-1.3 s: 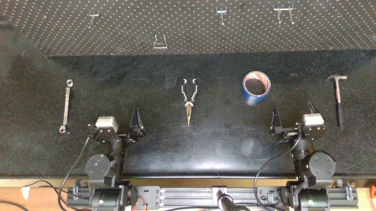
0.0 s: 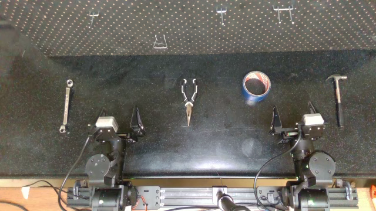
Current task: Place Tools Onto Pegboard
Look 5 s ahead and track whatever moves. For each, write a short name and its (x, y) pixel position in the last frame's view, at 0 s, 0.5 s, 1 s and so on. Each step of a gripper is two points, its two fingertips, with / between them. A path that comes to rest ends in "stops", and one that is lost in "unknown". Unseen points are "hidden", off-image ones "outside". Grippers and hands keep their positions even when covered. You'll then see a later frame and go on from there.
silver wrench: (66, 106) (66, 106) (66, 106) (68, 103) (76, 86) (84, 70) (91, 55) (96, 47) (102, 39) (104, 36) (104, 36)
left gripper: (103, 107)/(136, 105) (89, 104)/(115, 103) (74, 100)/(94, 100) (64, 95)/(78, 95) (73, 82)/(84, 82) (81, 69)/(89, 69) (88, 59)/(96, 59) (90, 58)/(103, 59) (92, 58)/(111, 59) (136, 73)/(159, 73) (177, 83)/(201, 84)

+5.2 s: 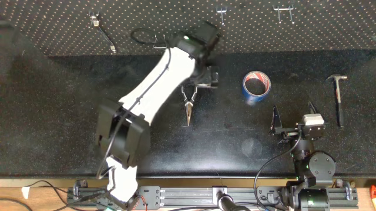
black and white pliers: (189, 101) (189, 101) (189, 101) (189, 101) (189, 101) (187, 98) (176, 82) (165, 66) (160, 55) (159, 46) (158, 38)
left gripper: (184, 83)/(209, 84) (182, 86)/(204, 87) (181, 89)/(199, 90) (181, 90)/(198, 92) (182, 91)/(198, 92) (180, 88)/(194, 89) (167, 71)/(182, 71) (154, 55)/(169, 54) (149, 43)/(164, 42) (150, 35)/(164, 33) (150, 26)/(164, 24)

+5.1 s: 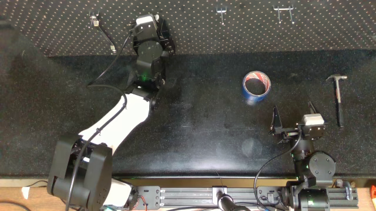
blue tape roll: (256, 87) (256, 87) (256, 87) (256, 87) (256, 87) (256, 87) (256, 87) (256, 87) (252, 78) (233, 39) (219, 23)
left gripper: (150, 25)/(164, 22) (127, 41)/(149, 38) (104, 57)/(134, 55) (97, 83)/(129, 79) (99, 109)/(131, 103) stops
right gripper: (275, 105)/(310, 101) (275, 105)/(310, 101) (275, 105)/(310, 101) (275, 105)/(310, 101) (275, 105)/(310, 101) (275, 105)/(310, 101) (245, 91)/(274, 87) (235, 86)/(254, 84) (237, 81)/(244, 79) (217, 45)/(223, 44) (203, 30)/(209, 28)

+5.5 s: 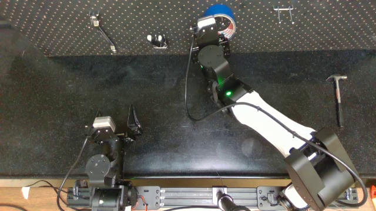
claw hammer with black handle: (338, 99) (338, 99) (338, 99) (338, 99) (338, 99) (338, 99) (338, 99) (319, 73) (296, 40) (284, 36) (282, 27)
right gripper: (204, 29)/(210, 27) (201, 29)/(214, 26) (200, 35)/(215, 31) (248, 63)/(268, 63) (315, 100)/(339, 104) (324, 108)/(346, 109) (334, 110)/(344, 110) (316, 89)/(323, 89) (292, 62)/(298, 63) (281, 56)/(287, 56) (273, 61)/(295, 61)

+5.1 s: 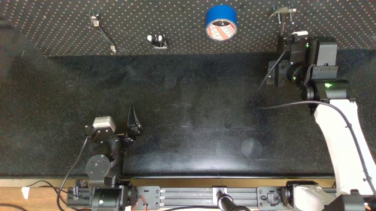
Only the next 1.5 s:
right gripper: (271, 62)/(297, 62) (270, 84)/(300, 81) (269, 106)/(303, 101) (269, 106)/(303, 101)

